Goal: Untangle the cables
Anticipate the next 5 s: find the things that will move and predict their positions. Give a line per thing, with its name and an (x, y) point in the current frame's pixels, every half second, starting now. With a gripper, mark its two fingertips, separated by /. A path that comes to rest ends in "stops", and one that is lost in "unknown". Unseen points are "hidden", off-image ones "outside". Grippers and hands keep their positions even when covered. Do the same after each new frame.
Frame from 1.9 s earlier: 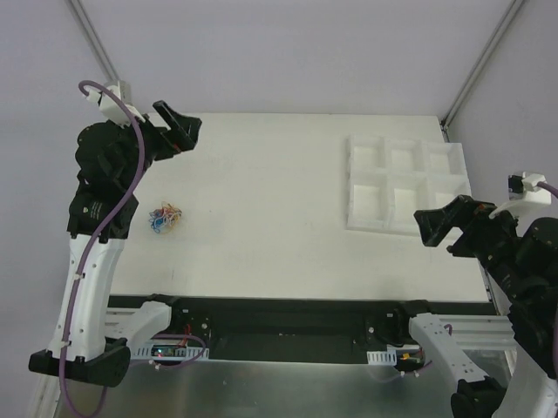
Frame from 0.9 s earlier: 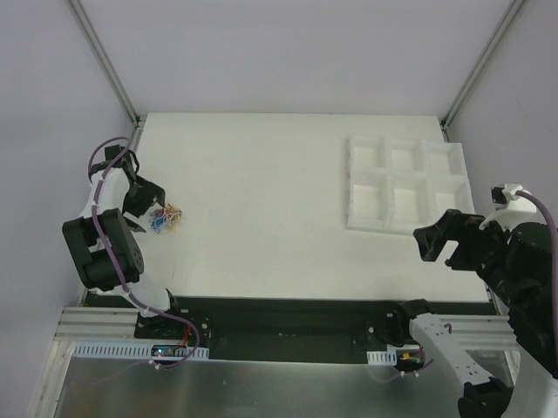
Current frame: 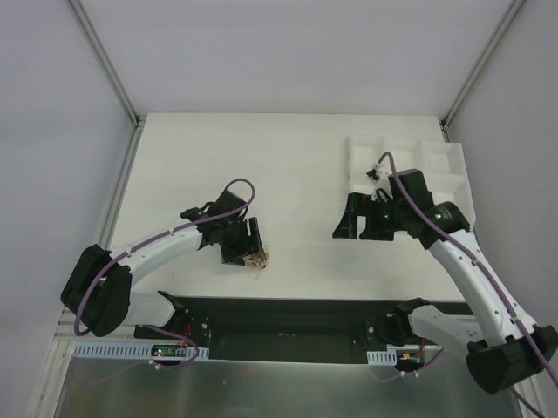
white cable: (255, 259) (255, 259) (255, 259) (255, 259) (259, 258) (262, 258) (263, 258) (263, 258) (265, 255) (270, 246) (284, 241)
yellow cable: (257, 259) (255, 258) (255, 258) (255, 258) (258, 258) (260, 258) (262, 258) (262, 258) (262, 255) (265, 248) (268, 242)
blue cable: (248, 249) (248, 245) (248, 245) (249, 245) (252, 246) (251, 248) (249, 249) (249, 249) (249, 248) (252, 243) (254, 239)
orange-red cable: (253, 253) (253, 252) (253, 252) (253, 252) (259, 252) (260, 252) (261, 252) (261, 252) (261, 250) (261, 244) (262, 238)
dark purple cable: (256, 256) (256, 254) (256, 254) (256, 254) (260, 254) (262, 254) (262, 253) (262, 253) (263, 251) (264, 246) (267, 240)
robot's left gripper: (244, 262)/(264, 256) (221, 250)/(235, 240) (226, 258)/(244, 245) (228, 261)/(246, 249) (234, 258)/(253, 246) (248, 255)/(264, 247) (249, 257)/(262, 250) (249, 257)/(262, 250) (248, 259)/(261, 251) (252, 256)/(265, 248) (255, 251)/(267, 243)
robot's right gripper: (334, 235)/(359, 236) (276, 249)/(288, 250) (253, 247)/(261, 248) (256, 253)/(257, 253) (266, 244)/(266, 244) (272, 235)/(276, 236) (259, 244)/(264, 245) (255, 242)/(261, 243) (249, 234)/(252, 236) (248, 179)/(248, 182) (285, 141)/(285, 141)

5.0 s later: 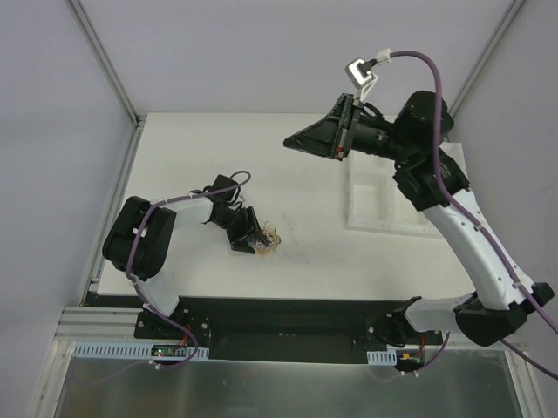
white cable: (284, 241) (286, 244) (286, 246) (286, 244) (285, 235) (297, 207) (327, 180) (332, 178) (331, 178) (354, 152) (377, 142)
yellow cable: (268, 242) (268, 241) (268, 241) (270, 241) (278, 238) (283, 230) (296, 228) (311, 224) (306, 245) (269, 239) (242, 230)
blue cable: (254, 239) (250, 237) (248, 238) (251, 237) (258, 236) (268, 235) (281, 240) (293, 232) (297, 241) (260, 228) (231, 215)
orange-red cable: (262, 238) (262, 236) (262, 235) (266, 235) (273, 234) (272, 230) (273, 229) (293, 229) (296, 243) (260, 235) (231, 227)
dark purple cable: (267, 239) (267, 239) (267, 239) (270, 238) (278, 234) (280, 231) (289, 238) (303, 231) (304, 251) (270, 239) (245, 227)
robot's left gripper: (255, 251)/(267, 243) (249, 244)/(265, 234) (244, 247)/(260, 238) (242, 248)/(258, 244) (245, 245)/(265, 243) (251, 240)/(263, 238) (231, 230)/(242, 226) (251, 210)/(274, 209) (314, 236)/(330, 239) (266, 223)/(271, 222) (233, 213)/(253, 212)
robot's right gripper: (284, 141)/(284, 141) (298, 215)/(311, 217) (289, 218)/(304, 229) (278, 232)/(278, 232) (285, 209)/(285, 209) (300, 170)/(300, 170) (340, 137)/(340, 137) (331, 146)/(331, 146) (331, 142)/(331, 142) (371, 82)/(371, 82) (384, 82)/(384, 82)

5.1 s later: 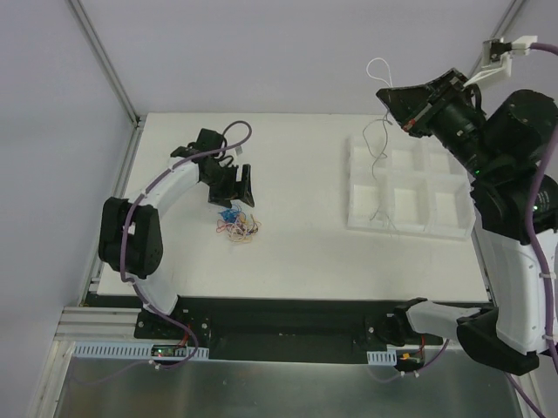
white cable: (379, 145) (370, 155) (378, 146) (396, 153) (389, 169) (389, 161) (377, 164) (384, 150) (381, 159) (370, 184) (368, 199)
robot's left gripper: (232, 206)/(253, 205) (229, 188)/(252, 188) (226, 210)/(249, 210) (212, 203)/(241, 200) (186, 205)/(218, 195) (188, 208)/(219, 196) (201, 210)/(231, 200) (204, 205)/(233, 196) (205, 205)/(234, 197) (209, 211)/(238, 204) (208, 218)/(237, 210)
robot's right gripper: (381, 90)/(381, 90) (388, 116)/(388, 116) (391, 100)/(391, 100) (405, 104)/(405, 104) (384, 148)/(384, 148) (402, 99)/(402, 99) (386, 125)/(386, 125) (403, 93)/(403, 93) (384, 137)/(384, 137) (366, 173)/(366, 173) (363, 192)/(364, 192)

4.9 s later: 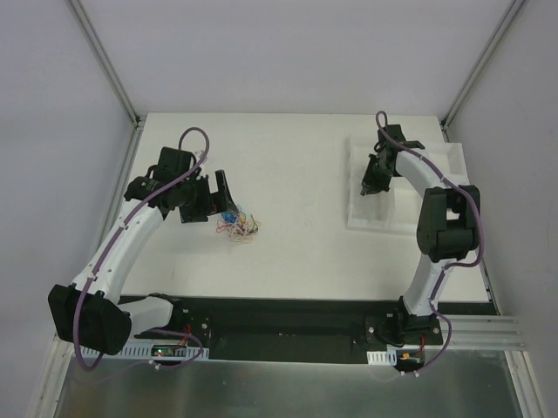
yellow cable: (242, 230) (242, 230) (242, 230) (251, 231) (258, 254) (259, 254) (260, 255) (270, 248) (307, 224) (379, 185) (372, 205)
blue cable: (230, 214) (233, 215) (233, 216) (239, 221) (256, 233) (258, 233) (259, 234) (262, 236) (281, 236) (333, 239) (383, 274)
orange-red cable: (231, 227) (231, 227) (232, 227) (246, 226) (255, 245) (256, 245) (258, 245) (264, 243) (274, 240) (286, 239) (289, 240)
dark purple cable: (245, 226) (245, 226) (245, 226) (252, 227) (258, 246) (258, 246) (259, 246) (265, 245) (272, 247) (275, 258) (276, 256)
robot's left gripper: (208, 218)/(237, 211) (210, 235)/(236, 227) (214, 230)/(238, 224) (245, 233)/(246, 233) (251, 235)/(252, 235) (255, 235)/(256, 235) (257, 237)/(258, 237) (248, 247)/(267, 243) (250, 254)/(269, 250) (235, 245)/(254, 240) (246, 212)/(266, 210)
robot's right gripper: (363, 193)/(363, 193) (362, 181)/(379, 186) (342, 221)/(361, 222) (331, 228)/(348, 230) (277, 236)/(286, 239) (269, 256)/(278, 257) (274, 259)/(279, 259) (284, 247)/(284, 247) (312, 198)/(312, 198) (424, 130)/(424, 130) (378, 144)/(378, 144)

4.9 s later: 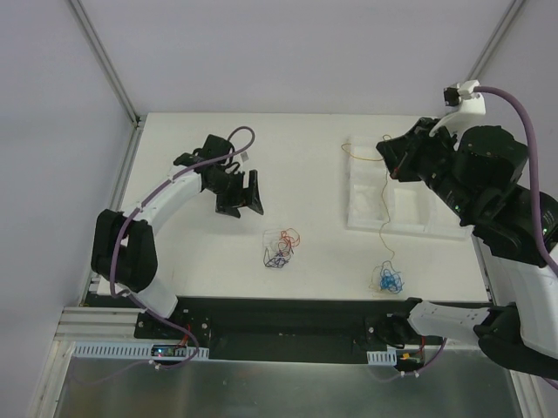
yellow cable: (378, 206) (332, 193) (323, 196) (328, 201) (339, 192) (411, 187) (415, 161) (422, 156) (426, 190) (421, 199) (413, 192)
blue cable: (390, 279) (334, 244) (317, 234) (316, 233) (300, 222) (268, 212) stops
orange-red cable: (289, 240) (289, 240) (289, 240) (289, 240) (278, 236) (248, 225) (248, 229) stops
dark purple cable: (276, 256) (276, 256) (276, 256) (276, 256) (275, 255) (268, 243) stops
robot's left gripper: (241, 215)/(263, 212) (253, 204)/(274, 204) (271, 216)/(293, 214) (297, 229)/(322, 235) (274, 227)/(289, 232) (232, 217)/(248, 219) (228, 206)/(256, 209) (227, 215)/(256, 220) stops
robot's right gripper: (380, 143)/(380, 143) (334, 148)/(334, 148) (340, 161)/(340, 161) (344, 175)/(344, 175) (373, 151)/(373, 151) (469, 123)/(469, 123) (460, 122)/(460, 122) (470, 83)/(470, 83) (444, 151)/(444, 151) (432, 155)/(432, 155) (389, 164)/(389, 164)

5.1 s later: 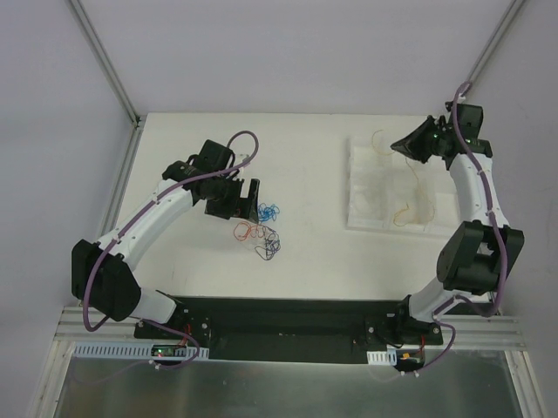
yellow cable: (410, 190) (407, 185) (407, 195) stops
robot's left gripper: (230, 217)/(258, 221) (233, 219)/(260, 223) (232, 217)/(259, 221) (237, 221)/(263, 224) (237, 219)/(264, 225) (231, 227)/(257, 229) (221, 243)/(245, 244) (217, 247)/(241, 248) stops
robot's right gripper: (393, 146)/(393, 146) (405, 143)/(405, 143) (411, 184)/(411, 184) (402, 204)/(405, 206) (406, 187)/(427, 197) (303, 229)/(314, 232) (269, 241)/(273, 243) (271, 242)/(275, 244) (272, 241)/(277, 243) (274, 241)/(277, 243) (271, 240)/(271, 240)

